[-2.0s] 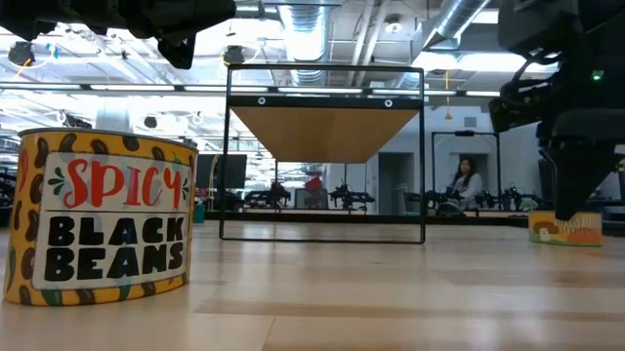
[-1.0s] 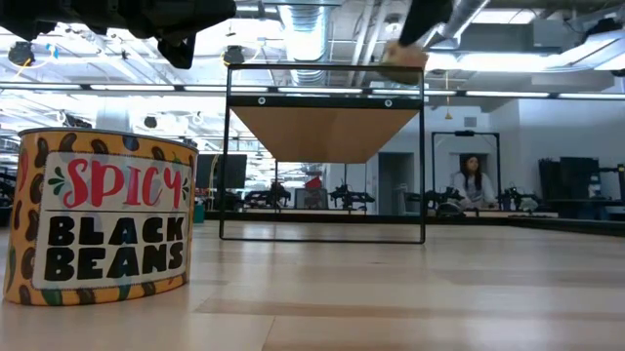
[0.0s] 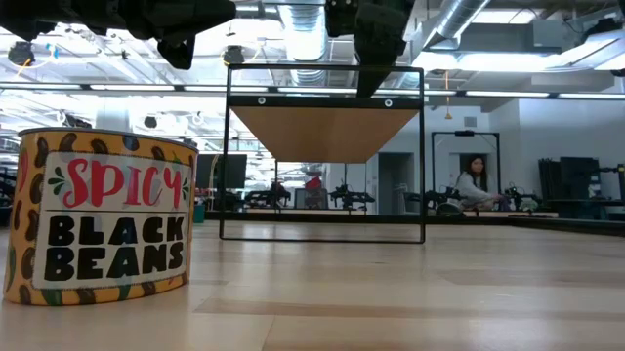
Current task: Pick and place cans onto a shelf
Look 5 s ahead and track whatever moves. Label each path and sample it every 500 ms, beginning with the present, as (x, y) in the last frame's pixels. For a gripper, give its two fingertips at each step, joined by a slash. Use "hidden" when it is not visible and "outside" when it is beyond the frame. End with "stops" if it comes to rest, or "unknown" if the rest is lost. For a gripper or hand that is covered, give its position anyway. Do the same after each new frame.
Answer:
robot's left gripper: (233, 9)/(233, 9) (233, 9)/(233, 9) (233, 9)/(233, 9) (233, 9)/(233, 9) (230, 25)/(230, 25) outside outside outside outside outside outside
robot's right gripper: (363, 106)/(363, 107) (358, 104)/(358, 105) (376, 106)/(376, 106) (372, 108)/(372, 108) (392, 56)/(392, 56) (442, 20)/(442, 20) (469, 57)/(469, 58) (471, 62)/(470, 63) (472, 68)/(471, 68) stops

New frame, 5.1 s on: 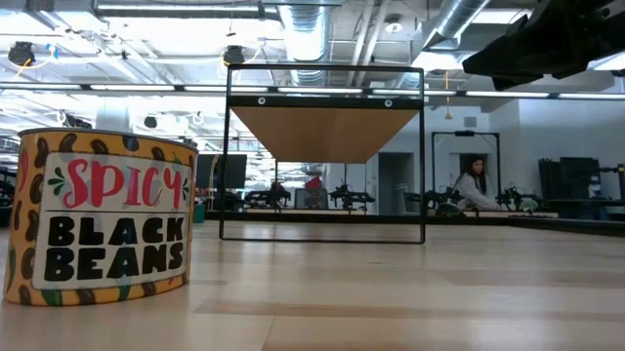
blue and cream can: hidden (143, 78) (187, 88) (260, 96) hidden hidden hidden hidden hidden hidden hidden
robot's left gripper: outside (59, 11)/(59, 11) (194, 62)/(194, 62) (260, 74)/(260, 74) (301, 100)/(301, 100) (306, 102)/(306, 102) (312, 99)/(312, 99) (310, 77)/(310, 77) (296, 112)/(296, 112) (297, 136)/(297, 136) (302, 131)/(302, 131)
robot's right gripper: (472, 68)/(471, 68) (474, 76)/(474, 76) (443, 102)/(443, 102) (412, 110)/(412, 110) (412, 113)/(412, 114) (412, 112)/(412, 112) (412, 112)/(411, 112) (413, 114)/(412, 114) (417, 123)/(416, 123) stops

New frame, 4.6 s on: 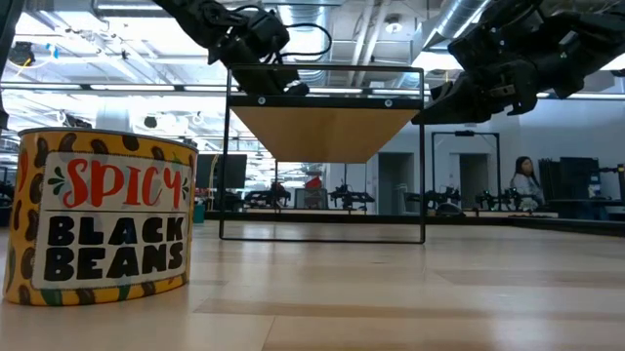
robot's left gripper: (297, 136)/(297, 136) (302, 131)/(302, 131) (294, 125)/(294, 125) (269, 87)/(269, 87) (251, 90)/(251, 90) (248, 62)/(248, 62) (248, 64)/(248, 64) (248, 65)/(248, 65) (248, 64)/(248, 64) (239, 59)/(239, 59) (224, 96)/(224, 96)
robot's right gripper: (415, 120)/(415, 120) (416, 121)/(415, 121) (416, 121)/(415, 121) (414, 115)/(414, 115) (439, 83)/(438, 84) outside outside outside outside outside outside

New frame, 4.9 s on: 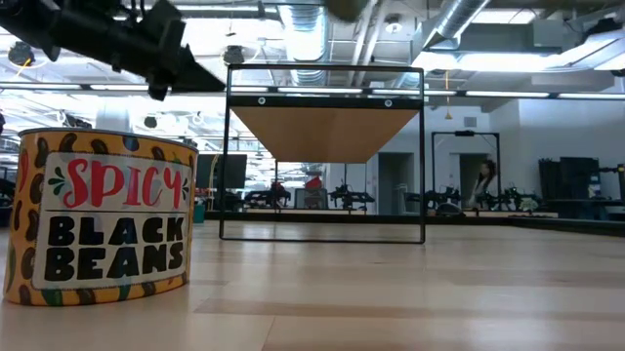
pale green can: (346, 2) (323, 62) (310, 98) (312, 101) (316, 106) (311, 105) (311, 104) hidden hidden hidden hidden
robot's left gripper: (225, 86)/(225, 86) (232, 81)/(232, 81) (236, 77)/(236, 77) (236, 78)/(236, 78) (236, 77)/(236, 77) (236, 77)/(236, 77) (236, 76)/(236, 76) (237, 76)/(237, 76) (245, 77)/(245, 77) (301, 94)/(301, 94) (324, 113)/(324, 113)
robot's right gripper: outside (320, 67)/(320, 67) (320, 87)/(319, 87) (323, 91)/(322, 91) (324, 93)/(323, 93) (320, 92)/(319, 91) (318, 91)/(317, 91) (321, 99)/(318, 98) (332, 43)/(331, 43) (360, 64)/(360, 64) (375, 57)/(375, 58)

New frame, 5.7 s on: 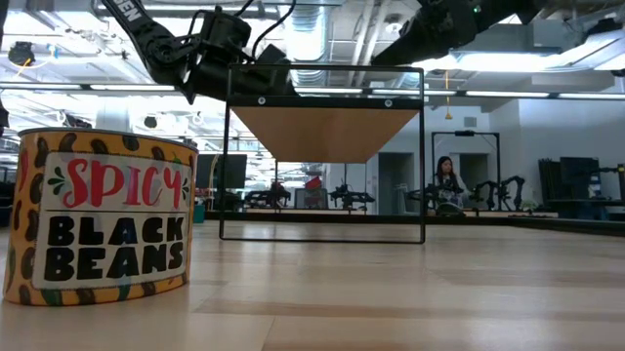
robot's left gripper: (321, 114)/(321, 114) (297, 125)/(297, 125) (300, 121)/(300, 121) (304, 97)/(304, 97) (246, 25)/(246, 25) (171, 59)/(170, 55) (124, 110)/(120, 83) (132, 113)/(137, 82) (129, 168)/(130, 145) (120, 182)/(118, 171) (140, 131)/(140, 130)
robot's right gripper: (375, 64)/(375, 64) (375, 63)/(375, 63) (375, 63)/(375, 63) (379, 65)/(379, 65) (414, 67)/(414, 67) (435, 66)/(435, 66) (438, 74)/(438, 74) (445, 70)/(444, 71) (445, 75)/(445, 75) stops

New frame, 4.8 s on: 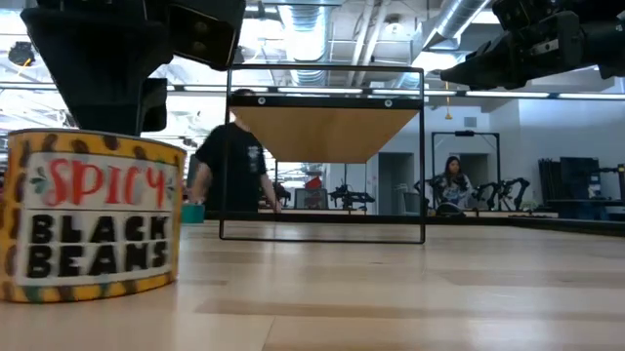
yellow spicy black beans can: (91, 215) hidden (292, 13) (295, 104) hidden hidden hidden hidden hidden hidden hidden
robot's left gripper: (112, 184)/(111, 182) outside (277, 11)/(277, 11) (285, 106)/(285, 106) (286, 111)/(289, 109) (293, 74)/(296, 71) (277, 104)/(277, 104) (286, 113)/(286, 113) (294, 119)/(294, 119) (298, 116)/(298, 116) (244, 93)/(244, 93)

